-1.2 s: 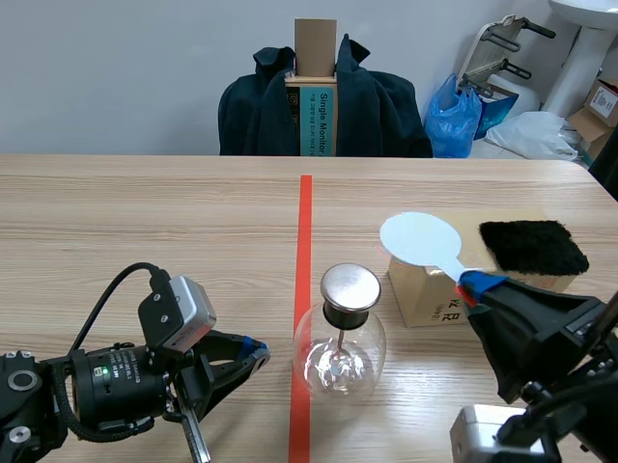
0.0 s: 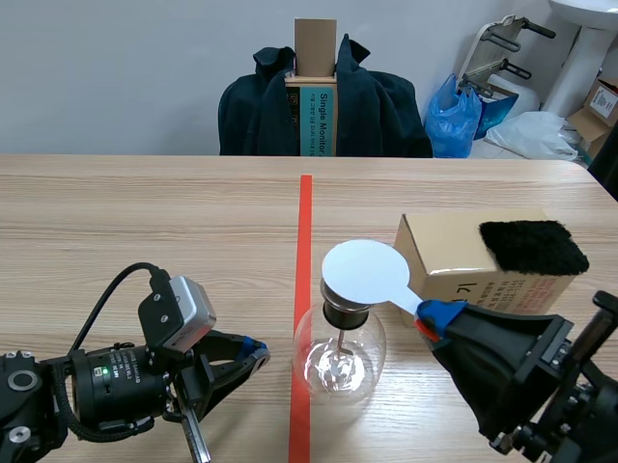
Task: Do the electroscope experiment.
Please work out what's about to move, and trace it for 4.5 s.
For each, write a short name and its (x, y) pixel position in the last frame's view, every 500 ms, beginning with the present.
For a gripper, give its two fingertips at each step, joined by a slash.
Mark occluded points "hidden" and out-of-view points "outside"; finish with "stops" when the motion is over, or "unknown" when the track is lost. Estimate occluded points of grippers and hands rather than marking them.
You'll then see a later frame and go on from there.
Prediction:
white paddle with red tape: (375, 280) (367, 286) (384, 273) (462, 236) (488, 241) (465, 254) (462, 258) stops
robot's left gripper: (261, 350)/(261, 350) (261, 350)/(261, 350) (261, 350)/(261, 350) (261, 350)/(261, 350) (261, 350)/(261, 350) (260, 349)/(260, 349) (245, 338)/(245, 338) (214, 338)/(214, 338) (159, 278)/(210, 394) (154, 277)/(208, 379)
robot's right gripper: (423, 322)/(423, 321) (414, 332)/(415, 331) (429, 316)/(429, 314) (491, 276)/(492, 274) (511, 277)/(512, 276) (469, 289)/(470, 288) (476, 294)/(476, 293) (469, 323)/(494, 261) (499, 341)/(589, 280) (585, 169)/outside

